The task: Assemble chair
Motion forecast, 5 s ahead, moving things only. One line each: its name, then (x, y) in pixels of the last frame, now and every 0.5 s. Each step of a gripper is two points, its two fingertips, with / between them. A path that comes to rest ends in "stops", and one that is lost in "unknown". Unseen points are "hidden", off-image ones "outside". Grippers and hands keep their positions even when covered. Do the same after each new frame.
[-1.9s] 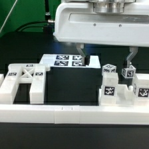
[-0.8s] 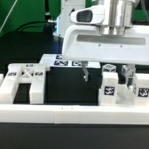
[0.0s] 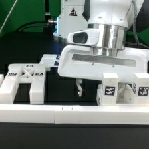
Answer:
white chair seat with legs: (123, 93) (121, 92) (118, 89) (117, 89) (117, 89) (117, 89) (117, 89) (116, 89) (113, 87) (109, 82) (106, 68)
gripper: (85, 97)/(112, 100) (93, 98)/(106, 99) (87, 84)/(99, 86) (88, 73)/(89, 73) (83, 76)/(100, 77) (77, 77)/(104, 78) (75, 87)/(101, 88) (77, 94)/(101, 95) (86, 94)/(91, 94) (84, 88)/(85, 88) (79, 72)/(80, 72)

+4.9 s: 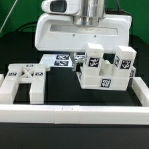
white chair seat with legs: (106, 68) (109, 71) (107, 73) (96, 74) (94, 75) (94, 76) stops
gripper: (79, 72)/(80, 72) (82, 70)/(84, 70) (83, 68)/(85, 68) (73, 65)/(74, 66) (72, 72)/(75, 72) (59, 72)/(83, 74) (53, 69)/(79, 72) (51, 69)/(78, 73) (35, 69)/(63, 68) (24, 72)/(53, 72) (26, 75)/(53, 75)

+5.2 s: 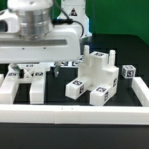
white chair backrest: (25, 81) (25, 81) (25, 81) (25, 81) (23, 81) (25, 63) (28, 44) (47, 38) (66, 34) (83, 34) (101, 34)
gripper: (24, 77)/(51, 76) (24, 90)/(51, 89) (25, 92)/(51, 90) (26, 95)/(53, 94) (29, 94)/(41, 94) (33, 82)/(45, 81) (36, 55)/(49, 54) (38, 53)/(50, 53) (63, 41)/(73, 43) (71, 42)/(81, 45) (98, 42)/(110, 45)

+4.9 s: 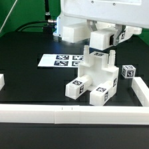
white chair seat with legs: (95, 77) (95, 77) (95, 77) (95, 77) (95, 77) (95, 77) (94, 76) (95, 77) (95, 79) (95, 78) (97, 75)
white chair backrest: (101, 34) (102, 36) (103, 39) (101, 41) (102, 42) (101, 43) (99, 53) (98, 60) (98, 63) (99, 59) (103, 58)
gripper: (98, 42)/(110, 44) (101, 46)/(113, 48) (104, 48)/(116, 50) (101, 49)/(114, 51) (102, 50)/(114, 52) (101, 52)/(113, 54) (100, 62)/(111, 65) (100, 69)/(112, 72) (100, 72)/(112, 75) (94, 67)/(122, 72) (92, 68)/(121, 73)

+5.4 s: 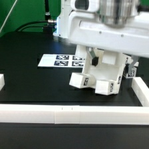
white chair seat with legs: (99, 72) (99, 72) (99, 72) (99, 73) (99, 76) (99, 78) (99, 78) (99, 78) (99, 78) (100, 77) (101, 75)
white chair backrest: (106, 57) (106, 57) (106, 57) (106, 57) (103, 58) (102, 59) (102, 59) (102, 59) (102, 59) (102, 59) (104, 59)
gripper: (97, 68)/(125, 74) (97, 42)/(126, 46) (93, 43)/(121, 47) (86, 46)/(112, 50) (86, 53)/(112, 58) (88, 56)/(114, 62) (85, 51)/(115, 54) (83, 50)/(113, 51) (70, 43)/(95, 40) (71, 48)/(95, 43) (78, 55)/(100, 51)

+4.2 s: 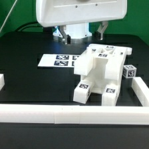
white chair seat with legs: (99, 78) (101, 76) (102, 74) (104, 77) (107, 79) (107, 79) (107, 79) (107, 79) (107, 79) (107, 80) (107, 81)
white chair backrest: (102, 59) (103, 59) (104, 59) (106, 61) (108, 64) stops
white cube nut with tags: (130, 71) (130, 71) (130, 71) (131, 73) (133, 74) stops
gripper: (70, 44)/(95, 40) (74, 52)/(97, 48) (79, 56)/(102, 52) (78, 60)/(102, 56) (77, 61)/(102, 57) (73, 49)/(97, 44) (82, 47)/(109, 43) (87, 49)/(117, 47) (92, 52)/(122, 51) (91, 55)/(121, 54) (90, 59)/(122, 58)

